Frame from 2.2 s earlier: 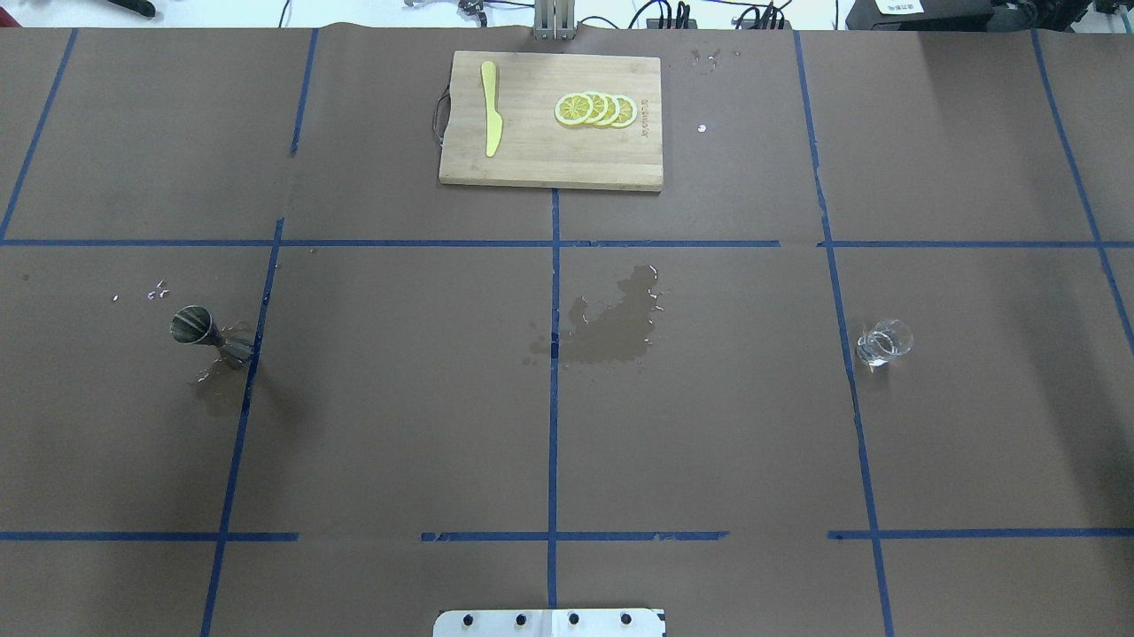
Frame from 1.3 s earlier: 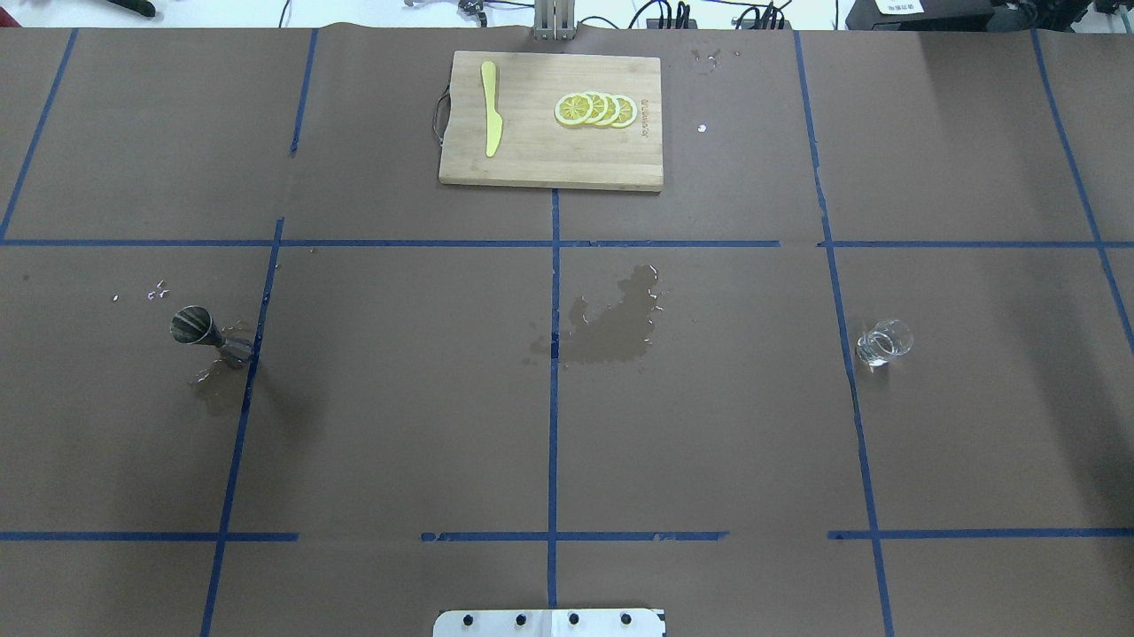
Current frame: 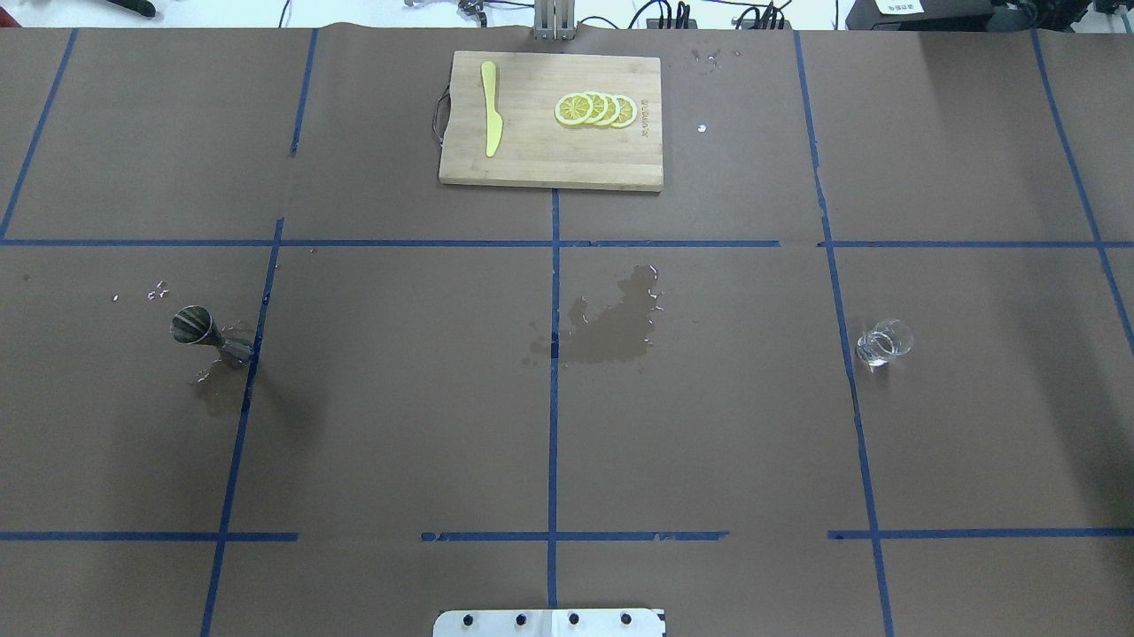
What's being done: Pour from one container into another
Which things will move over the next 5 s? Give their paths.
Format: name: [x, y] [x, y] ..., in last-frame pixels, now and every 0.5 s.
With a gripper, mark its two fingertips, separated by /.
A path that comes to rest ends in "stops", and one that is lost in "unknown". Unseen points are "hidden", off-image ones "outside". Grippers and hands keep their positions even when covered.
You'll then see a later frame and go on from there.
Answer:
robot's left gripper: outside outside [10, 197]/[68, 213] [113, 255]/[176, 270] [120, 280]/[190, 283] [126, 312]/[201, 316] [124, 337]/[200, 343] [145, 355]/[218, 359] [159, 355]/[230, 358] [177, 356]/[245, 360] [169, 339]/[236, 343]

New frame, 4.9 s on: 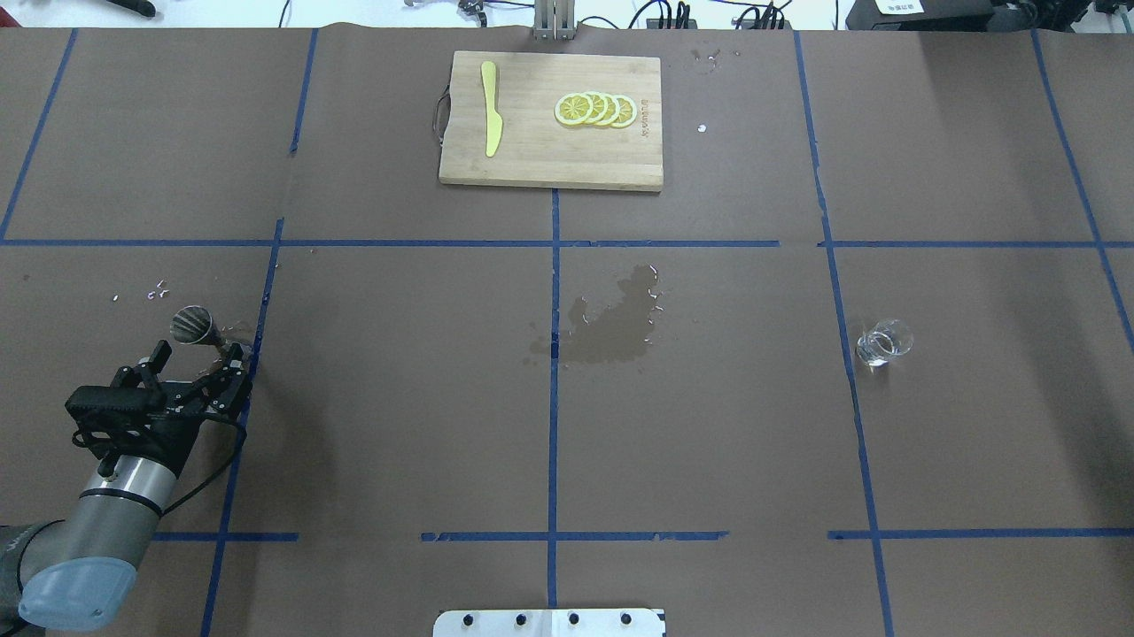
steel jigger: [211, 336] [210, 336] [208, 336] [208, 335] [212, 329] [224, 318] [278, 300] [299, 291] [310, 283] [318, 279] [321, 278]
robot's left gripper: [168, 342]/[236, 345] [178, 334]/[240, 336] [188, 330]/[235, 333] [199, 331]/[232, 333] [213, 327]/[229, 328] [224, 314]/[240, 316] [290, 295]/[306, 297] [304, 279]/[320, 281] [313, 274]/[329, 276] [326, 274]/[342, 277] [327, 274]/[343, 276]
robot's right gripper: outside outside outside outside outside outside [1076, 276]/[1132, 274] [946, 312]/[1000, 316] [898, 361]/[961, 354] [874, 384]/[943, 372] [852, 381]/[919, 372]

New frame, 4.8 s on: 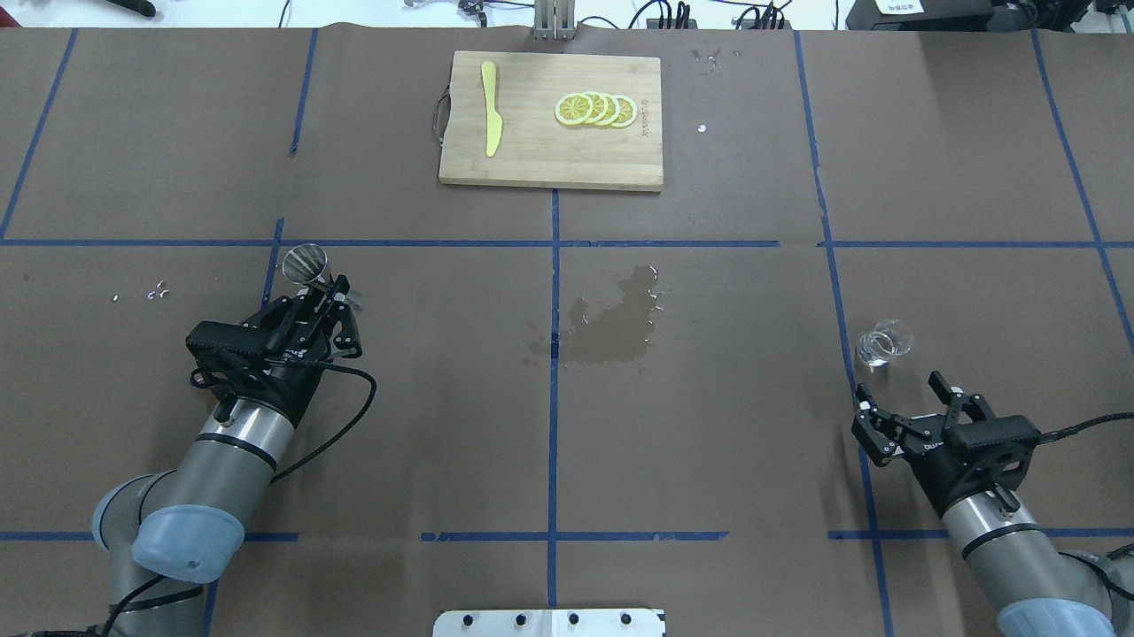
small clear glass cup: [884, 343] [884, 343] [884, 343] [884, 343] [884, 343] [884, 343] [884, 343] [884, 343] [883, 345] [884, 345] [855, 321]
robot's right gripper: [862, 385]/[929, 374] [854, 379]/[921, 371] [859, 373]/[925, 366] [855, 359]/[920, 353] [845, 346]/[910, 340] [849, 344]/[912, 339] [855, 343]/[911, 338] [853, 344]/[905, 338] [849, 340]/[901, 334] [856, 336]/[890, 332] [828, 309]/[863, 304]

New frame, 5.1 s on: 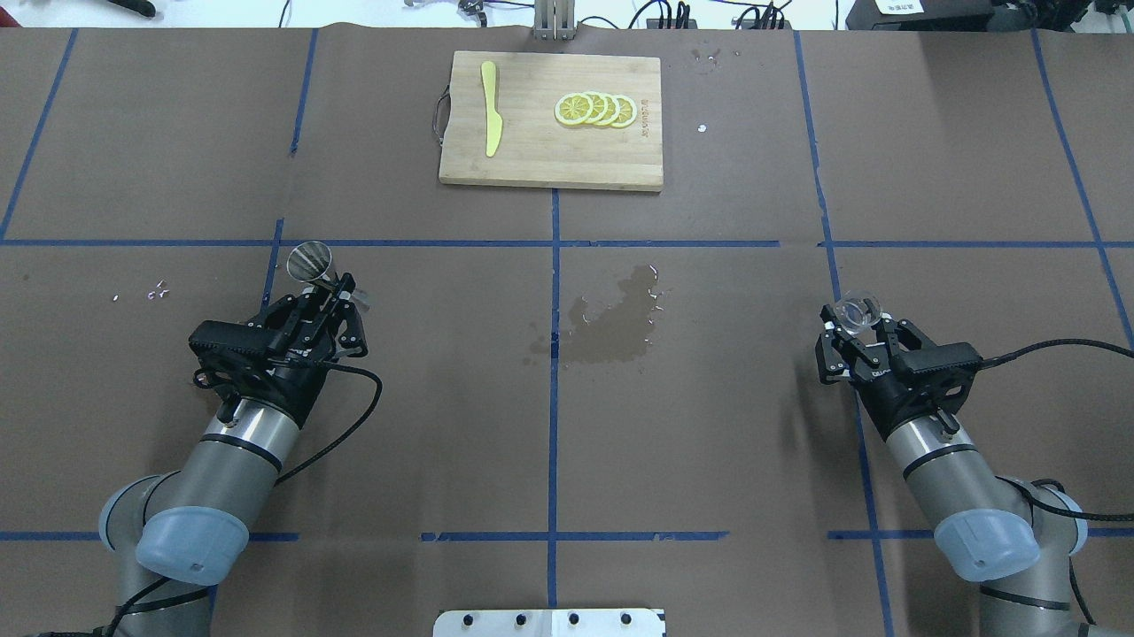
steel jigger: [326, 276] [389, 279] [462, 285] [506, 283] [546, 284] [557, 288] [568, 287] stops
small clear glass cup: [852, 318] [780, 287] [692, 256] [656, 243] [632, 236] [626, 218] [622, 211] [623, 214] [623, 218] [621, 224] [619, 230]
robot's left gripper: [334, 273]/[350, 275] [397, 276]/[414, 280] [458, 284]/[473, 289] [501, 282]/[516, 288] [543, 285]/[559, 292] [554, 292]/[569, 298] [563, 292]/[578, 298] stops
robot's right gripper: [823, 306]/[858, 301] [749, 279]/[788, 271] [666, 253]/[709, 243] [633, 242]/[677, 231] [611, 239]/[655, 223] [614, 221]/[657, 201] [610, 219]/[651, 196] [613, 224]/[651, 198] [613, 229]/[649, 201] [613, 234]/[646, 203] [612, 240]/[642, 208]

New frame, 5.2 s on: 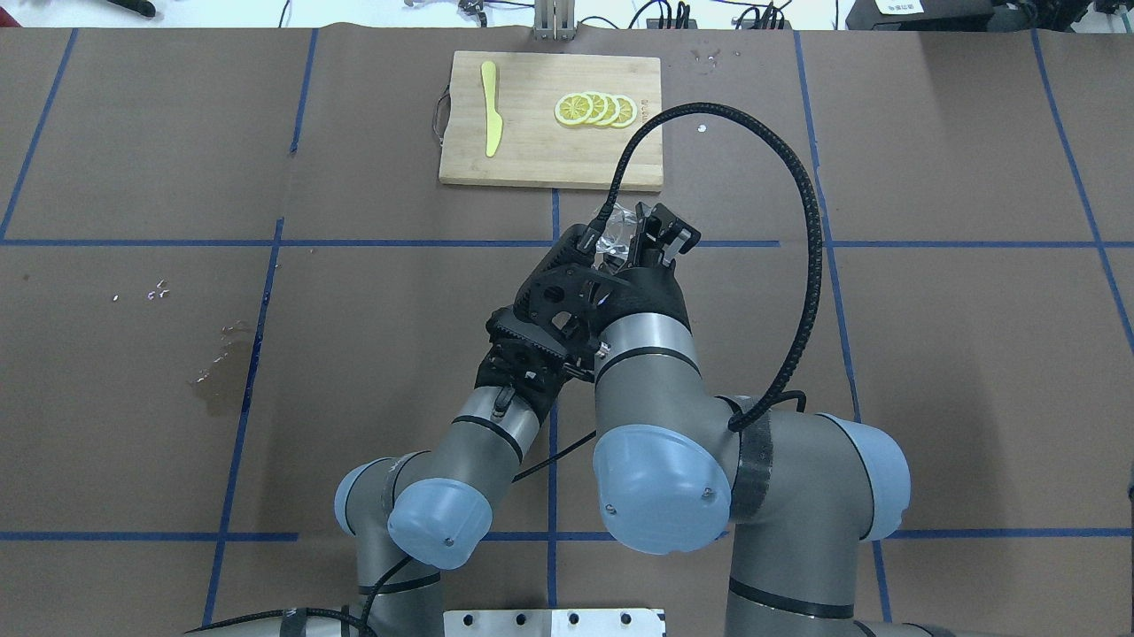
steel jigger: [576, 287] [576, 287] [576, 287] [576, 287] [576, 287] [576, 287] [574, 282] [570, 271] [558, 260] [480, 254] [374, 271]
small clear glass cup: [618, 232] [611, 232] [608, 236] [609, 236] [608, 234] [608, 233] [613, 231] [627, 231] [653, 232] [748, 247] [819, 269]
robot's left gripper: [571, 290]/[585, 297] [571, 290]/[586, 297] [572, 290]/[587, 297] [572, 290]/[587, 297] [572, 290]/[587, 297] [572, 289]/[587, 297] [573, 289]/[588, 296] [574, 284]/[589, 291] [558, 260]/[574, 267] [482, 252]/[498, 259] [385, 266]/[400, 272]
robot's right gripper: [613, 241]/[642, 208] [612, 241]/[638, 206] [618, 243]/[640, 206] [620, 242]/[638, 204] [619, 239]/[635, 200] [619, 238]/[634, 199] [616, 236]/[635, 198] [604, 232]/[638, 202] [632, 235]/[677, 221] [727, 251]/[773, 243] [798, 271]/[842, 265]

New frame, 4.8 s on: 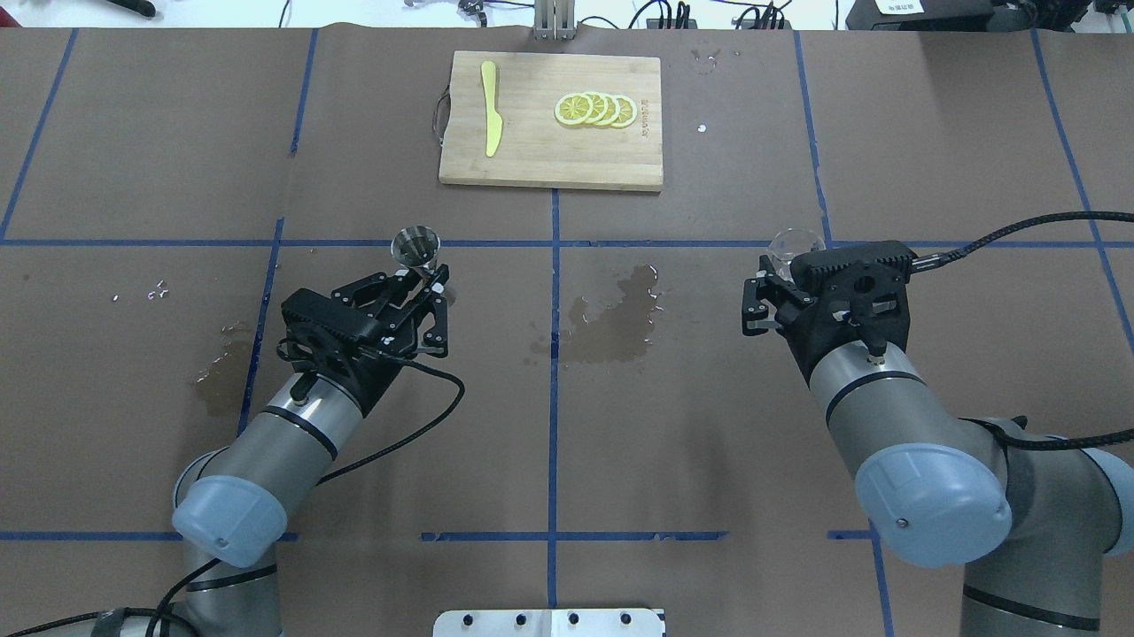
steel jigger: [425, 262] [312, 284] [204, 309] [175, 318] [176, 318] [186, 321] [199, 332] [205, 340] stops
small clear glass cup: [792, 258] [847, 279] [870, 285] [869, 284] [867, 283] [865, 283] [863, 283] stops
robot's left gripper: [429, 259]/[445, 266] [321, 282]/[336, 287] [212, 307]/[227, 311] [181, 317]/[195, 320] [178, 314]/[192, 316] [193, 317]/[207, 319] [207, 330]/[221, 333] [213, 338]/[227, 341] stops
robot's right gripper: [768, 261]/[813, 254] [818, 280]/[860, 275] [839, 285]/[880, 280] [839, 285]/[881, 280] [836, 284]/[877, 279] [834, 284]/[876, 279] [832, 284]/[873, 279] stops

